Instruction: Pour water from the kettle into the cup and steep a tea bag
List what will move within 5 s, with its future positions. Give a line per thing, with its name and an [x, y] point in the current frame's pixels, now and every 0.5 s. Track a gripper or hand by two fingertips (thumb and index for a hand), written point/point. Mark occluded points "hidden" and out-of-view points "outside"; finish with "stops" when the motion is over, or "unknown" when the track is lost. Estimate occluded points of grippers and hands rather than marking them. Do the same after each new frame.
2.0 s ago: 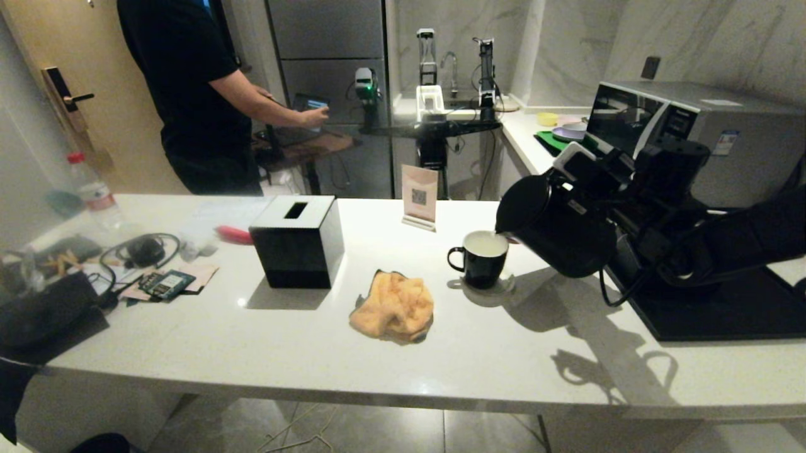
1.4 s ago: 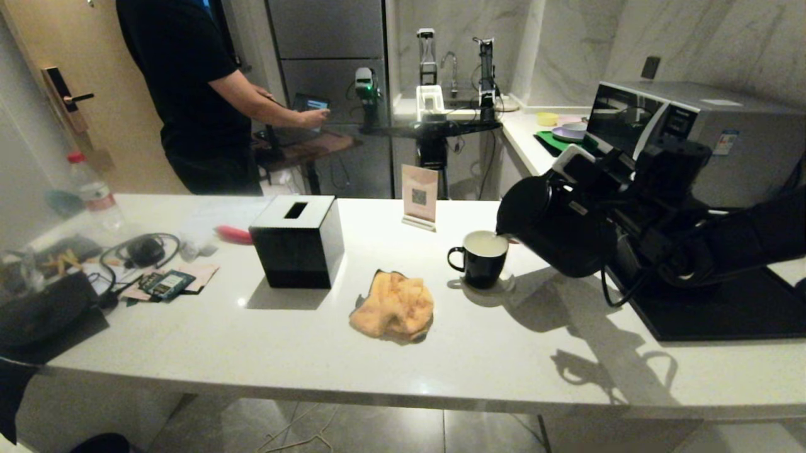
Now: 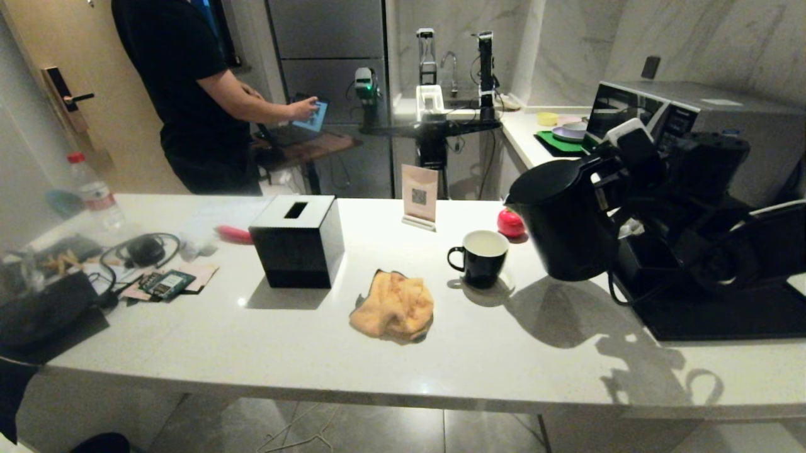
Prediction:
black electric kettle: [567, 216] [616, 204] [674, 199] [741, 199] [786, 209] [797, 234] [800, 245] [797, 252] [790, 256] [781, 256] [777, 254]
hand on the right: [315, 97]/[317, 106] [309, 90]/[313, 97] [307, 88]/[312, 95] [310, 90]/[315, 99] [316, 94]/[321, 104] [329, 103]/[334, 111] [333, 104]/[338, 111] [331, 100]/[336, 106] [320, 85]/[326, 92] [314, 75]/[322, 83] [318, 78]/[325, 87]
hand on the left: [258, 93]/[266, 102] outside outside outside [269, 97]/[268, 109] [278, 99]/[280, 112] [281, 99]/[284, 112] [278, 98]/[279, 111] [266, 97]/[267, 108] outside [264, 87]/[272, 93]
robot's right gripper: [603, 162]/[619, 155] [656, 148]/[675, 143] [750, 139]/[774, 137] outside outside outside outside outside outside outside outside

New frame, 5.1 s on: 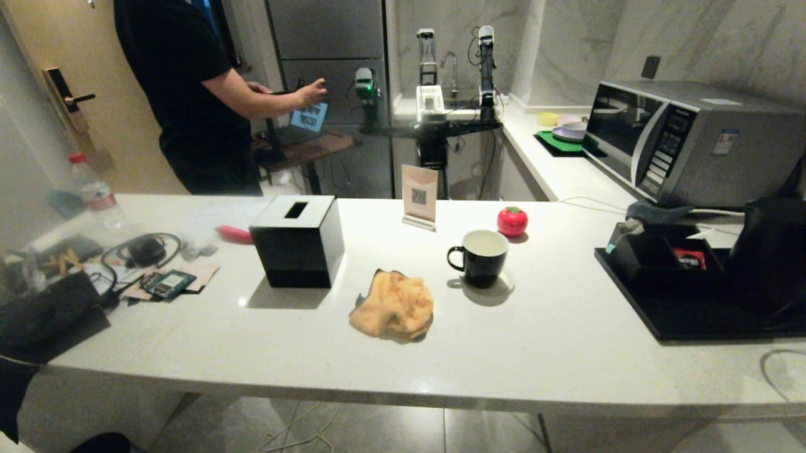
hand on the right: [320, 79]/[326, 89] [329, 86]/[333, 95] [336, 91]/[339, 100] [338, 92]/[340, 101] [339, 92]/[342, 100] stops
hand on the left: [264, 87]/[272, 93] [271, 88]/[279, 95] [277, 90]/[286, 97] [279, 91]/[288, 98] [280, 91]/[289, 98] [282, 91]/[291, 99] stops
robot's right gripper: outside outside outside outside outside outside outside outside [769, 288]/[771, 288] [750, 256]/[752, 255] [697, 216]/[699, 216]

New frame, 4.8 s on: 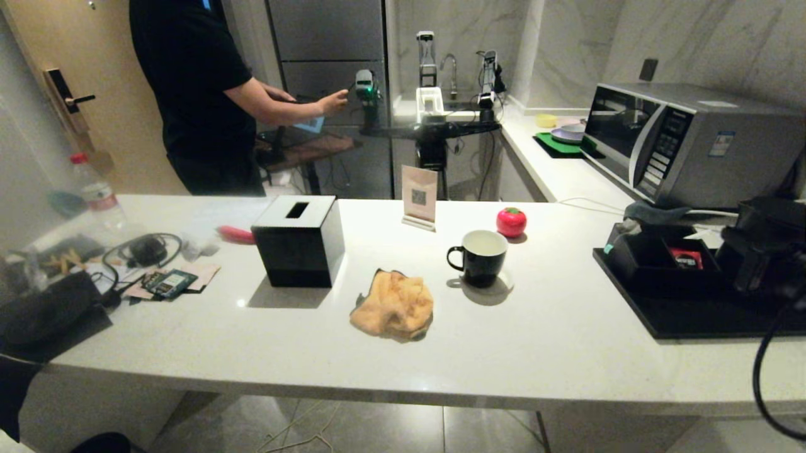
hand on the right: [345, 91]/[348, 99] [343, 88]/[347, 97] [342, 85]/[345, 94] [337, 84]/[342, 93] [331, 83]/[337, 92] [330, 88]/[336, 97] [333, 94]/[340, 103] [334, 97]/[342, 106] [336, 97]/[343, 106] [333, 89]/[341, 98] [328, 82]/[335, 91]
hand on the left: [287, 94]/[296, 101] [286, 93]/[294, 100] [284, 92]/[293, 100] [280, 93]/[287, 102] [275, 96]/[277, 105] [275, 99]/[276, 109] [281, 102]/[283, 114] [289, 105]/[290, 118] [292, 107]/[294, 120] [289, 103]/[288, 115] [280, 98]/[277, 110]
robot's right gripper: [722, 232]/[724, 232] [676, 214]/[677, 214] [651, 205]/[652, 205] [646, 202]/[647, 202] [645, 206]/[646, 206] [643, 213]/[644, 213] [644, 210]/[645, 210] [637, 206]/[654, 210] [626, 208]/[665, 217] [620, 210]/[667, 220] [615, 216]/[665, 226]

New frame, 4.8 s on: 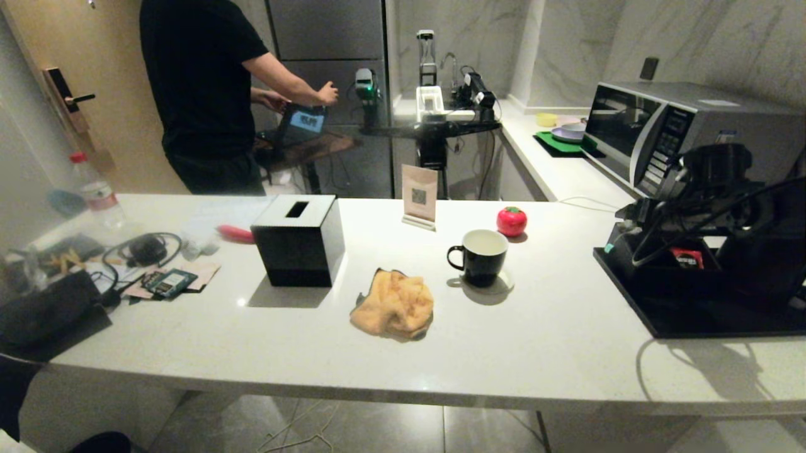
hand on the right: [330, 83]/[338, 92] [325, 81]/[332, 89] [327, 92]/[333, 100] [329, 101]/[335, 109] [332, 106]/[337, 114] [335, 108]/[338, 116] [336, 116]/[338, 123] [337, 117]/[338, 124] [338, 117]/[338, 124] [340, 119]/[341, 127] [343, 122]/[343, 128]
robot's right gripper: [617, 214]/[666, 224] [613, 216]/[662, 228] [608, 211]/[656, 224] [605, 210]/[651, 222] [602, 214]/[648, 226] [600, 218]/[646, 230] [596, 219]/[643, 231] [602, 222]/[625, 227] [608, 223]/[618, 225] [615, 218]/[623, 220] [621, 211]/[629, 213]

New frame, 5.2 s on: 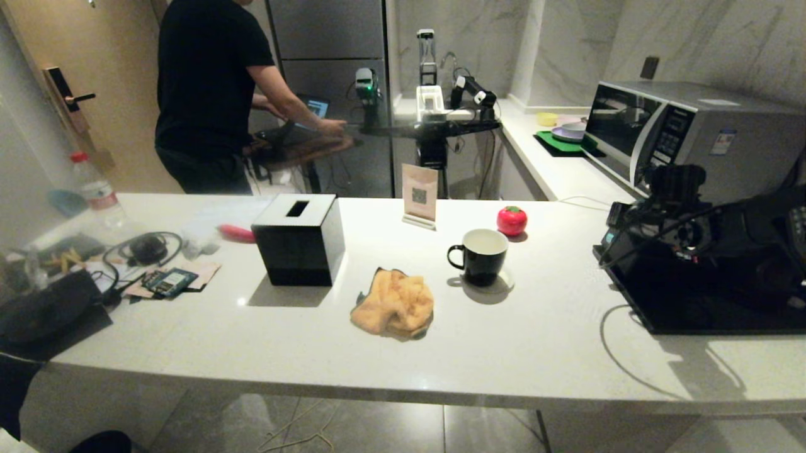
hand on the right: [344, 122]/[344, 128] [345, 117]/[344, 125] [340, 108]/[340, 116] [333, 101]/[335, 110] [331, 101]/[335, 110] [334, 105]/[336, 114] [338, 110]/[339, 118] [341, 115]/[343, 123] stops
robot's right gripper: [620, 214]/[628, 216] [618, 218]/[625, 220] [613, 223]/[628, 226] [604, 220]/[638, 227] [601, 210]/[645, 218] [603, 202]/[650, 211] [609, 203]/[660, 210] [609, 204]/[660, 212] [607, 207]/[657, 216] [606, 209]/[656, 219] [610, 211]/[650, 219]

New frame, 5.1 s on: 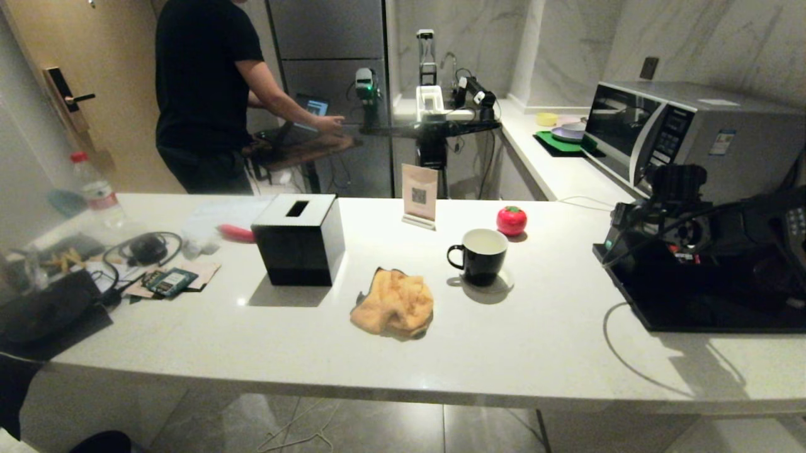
tea bag with green tag: [625, 230] [625, 230] [627, 225] [630, 220] [635, 211] [646, 185] [637, 152] [611, 118] [581, 127] [530, 154] [485, 167]
hand on the right: [343, 117]/[343, 125] [333, 106]/[334, 115] [332, 107]/[333, 116] [332, 108]/[333, 117] [331, 108]/[332, 118] [331, 108]/[332, 117] [329, 103]/[332, 112] [320, 91]/[325, 100] [314, 80]/[319, 89] [318, 84]/[324, 93] [327, 87]/[336, 96]
hand on the left: [273, 106]/[277, 117] [266, 101]/[270, 111] [271, 102]/[274, 112] [276, 102]/[279, 114] [280, 103]/[282, 116] [280, 103]/[283, 115] [275, 102]/[278, 113] [263, 100]/[265, 108] outside [265, 91]/[273, 98] [275, 89]/[283, 96]
robot's right gripper: [614, 212]/[646, 219] [629, 215]/[630, 215] [630, 210]/[631, 211] [635, 200]/[636, 201] [641, 183]/[642, 183] [647, 160]/[648, 161] [630, 133]/[631, 133] [611, 99]/[613, 99] [585, 102]/[587, 103] [522, 135]/[524, 135] [467, 149]/[469, 149]

